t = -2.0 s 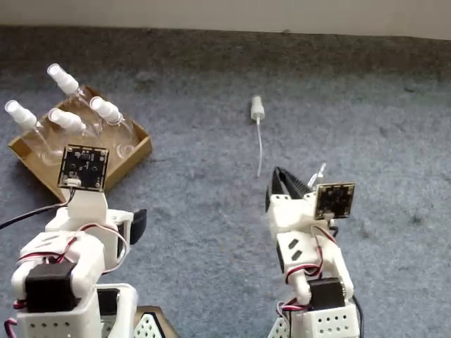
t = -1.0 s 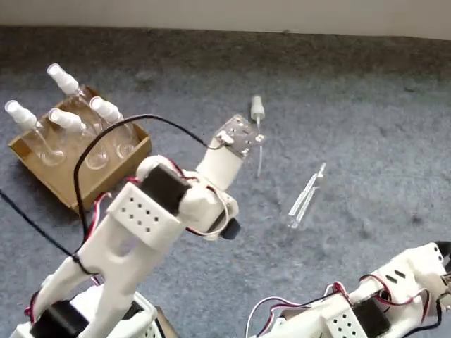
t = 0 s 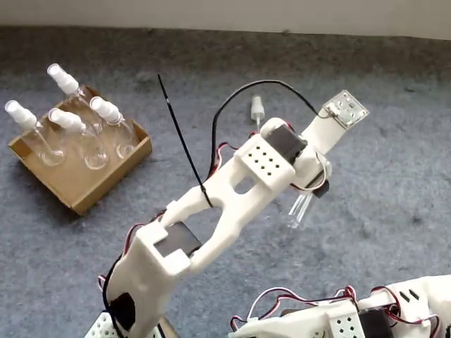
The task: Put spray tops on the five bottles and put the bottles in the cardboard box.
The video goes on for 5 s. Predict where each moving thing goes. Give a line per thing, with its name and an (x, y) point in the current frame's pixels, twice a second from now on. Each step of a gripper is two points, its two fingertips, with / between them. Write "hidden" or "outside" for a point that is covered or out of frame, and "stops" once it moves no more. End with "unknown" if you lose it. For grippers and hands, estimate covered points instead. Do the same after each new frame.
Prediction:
clear plastic bottle: (307, 196) (307, 196) (302, 190) (301, 180) (302, 150) (290, 112) (243, 117) (184, 145) (125, 174) (125, 159) (145, 154)
left gripper: (290, 169)/(315, 195) (289, 174)/(314, 199) (287, 181)/(308, 201) (288, 175)/(308, 193) (286, 146)/(310, 165) (272, 106)/(301, 129) (224, 112)/(260, 133) (162, 143)/(209, 158) (100, 174)/(158, 183) (104, 158)/(157, 166) (127, 151)/(176, 162)
right gripper: outside outside outside outside outside outside outside outside (371, 196)/(376, 197) (337, 197)/(342, 197) (308, 181)/(316, 181)

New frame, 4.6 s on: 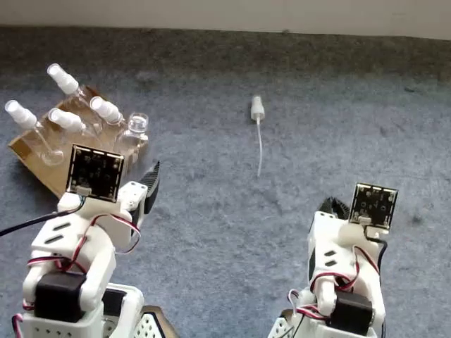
clear plastic bottle: (128, 154) (149, 154) (160, 159) (170, 165) (171, 169) (172, 172) (173, 172) (183, 177) (198, 185) (199, 182) (199, 182)
white spray top with tube: (259, 132) (259, 132) (259, 132) (259, 132) (259, 132) (259, 132) (261, 128) (279, 113) (295, 92) (312, 65) (332, 62)
left gripper: (109, 153)/(159, 161) (132, 150)/(180, 162) (143, 152)/(189, 165) (154, 154)/(197, 169) (156, 159)/(198, 175) (156, 162)/(199, 178) (158, 162)/(200, 179) (168, 166)/(208, 184) (186, 173)/(222, 193) (188, 173)/(226, 188) (189, 173)/(226, 187)
right gripper: (328, 197)/(333, 197) (302, 177)/(312, 177) (280, 139)/(299, 138) (259, 101)/(285, 100) (249, 106)/(275, 104) (245, 111)/(270, 108) (254, 110)/(268, 108) (274, 86)/(289, 86) (290, 57)/(309, 58) (304, 24)/(331, 23) (320, 22)/(357, 21)

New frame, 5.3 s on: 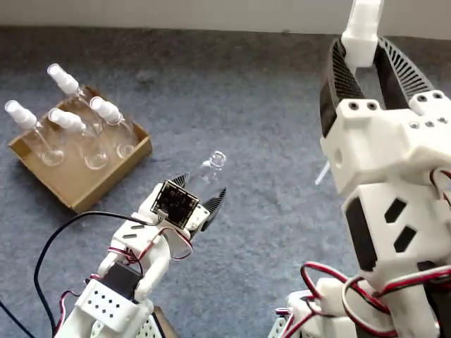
clear plastic bottle: (199, 182) (198, 183) (197, 184) (197, 184) (220, 200) (232, 211) (237, 217) stops
white spray top with tube: (351, 73) (334, 102) (306, 132) (287, 167) (272, 161) (289, 144) (302, 133) (300, 130) (306, 129) (307, 131) (283, 155)
left gripper: (189, 173)/(226, 187) (186, 172)/(225, 186) (184, 172)/(224, 186) (184, 172)/(224, 186) (208, 185)/(246, 207) (221, 196)/(257, 220) (227, 201)/(261, 226) stops
right gripper: (338, 38)/(380, 37) (319, 67)/(356, 65) (288, 99)/(318, 96) (266, 136)/(294, 129) (253, 134)/(280, 126) (277, 118)/(305, 114) (298, 107)/(325, 107) (300, 106)/(325, 108) (306, 106)/(332, 109) (307, 109)/(334, 112) (282, 132)/(307, 133)

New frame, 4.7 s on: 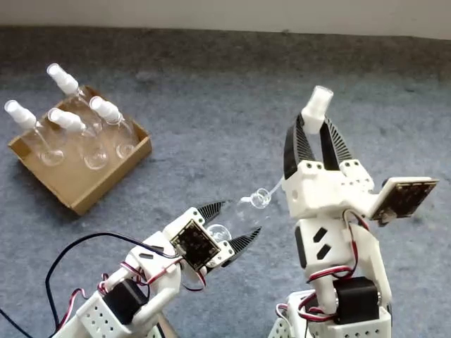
clear plastic bottle: (237, 217) (239, 218) (235, 215) (235, 213) (234, 213) (231, 212) (222, 200) (207, 191) (204, 184) (191, 170) (178, 155)
white spray top with tube: (300, 136) (272, 167) (278, 171) (255, 187) (251, 189) (247, 192) (237, 179) (221, 168) (218, 162) (200, 147) (182, 132)
left gripper: (227, 201)/(261, 226) (228, 202)/(263, 227) (225, 199)/(259, 225) (223, 196)/(256, 226) (222, 196)/(255, 227) (220, 196)/(252, 225) (208, 187)/(245, 208) (192, 178)/(232, 194) (189, 173)/(231, 188) (174, 158)/(219, 168) (158, 142)/(206, 149)
right gripper: (300, 114)/(326, 116) (271, 144)/(294, 144) (278, 153)/(303, 154) (252, 175)/(278, 170) (245, 180)/(270, 175) (243, 192)/(273, 181) (259, 189)/(297, 174) (279, 182)/(316, 173) (267, 192)/(298, 186) (246, 204)/(264, 199) (226, 215)/(230, 213)

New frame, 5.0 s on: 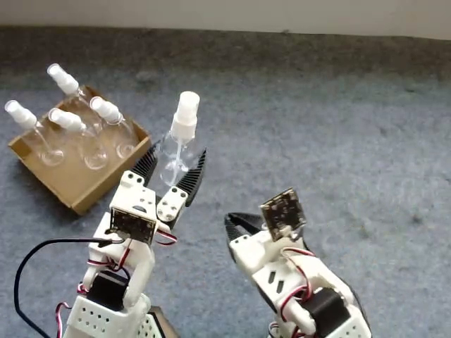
clear plastic bottle: (178, 155) (188, 160) (199, 165) (209, 170) (208, 169) (204, 167) (211, 173) (208, 170) (204, 166) stops
white spray top with tube: (182, 132) (190, 135) (199, 139) (208, 143) (206, 142) (201, 139) (211, 146) (206, 143) (200, 139) (195, 138) (187, 143)
left gripper: (158, 142)/(206, 149) (170, 149)/(218, 156) (181, 155)/(230, 163) (193, 161)/(242, 170) (191, 160)/(240, 169) (186, 158)/(235, 166) (194, 166)/(242, 174) (190, 162)/(239, 170) (185, 159)/(237, 165) (181, 156)/(234, 161) (179, 157)/(233, 160)
right gripper: (226, 215)/(230, 213) (221, 210)/(226, 207) (216, 205)/(221, 202) (211, 200)/(216, 197) (216, 199)/(222, 196) (199, 213)/(204, 210) (199, 213)/(204, 209) (200, 210)/(205, 206) (200, 207)/(205, 203) (203, 201)/(208, 198) (216, 188)/(221, 185)

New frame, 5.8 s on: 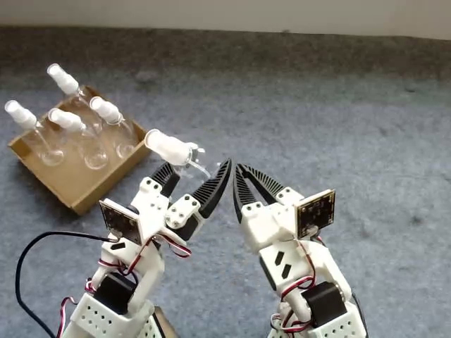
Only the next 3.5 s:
clear plastic bottle: (200, 168) (196, 165) (143, 152) (103, 152) (73, 146) (63, 158) (57, 174) (51, 170)
white spray top with tube: (176, 152) (172, 149) (119, 134) (87, 134) (55, 118) (47, 128) (44, 146) (37, 149)
left gripper: (175, 159)/(230, 158) (170, 158)/(225, 155) (119, 154)/(171, 141) (78, 152)/(134, 137) (47, 145)/(102, 132) (38, 154)/(86, 143) (34, 168)/(74, 160) (27, 168)/(67, 152)
right gripper: (236, 165)/(240, 163) (279, 163)/(283, 162) (278, 165)/(282, 165) (275, 166)/(279, 165) (277, 157)/(281, 155) stops

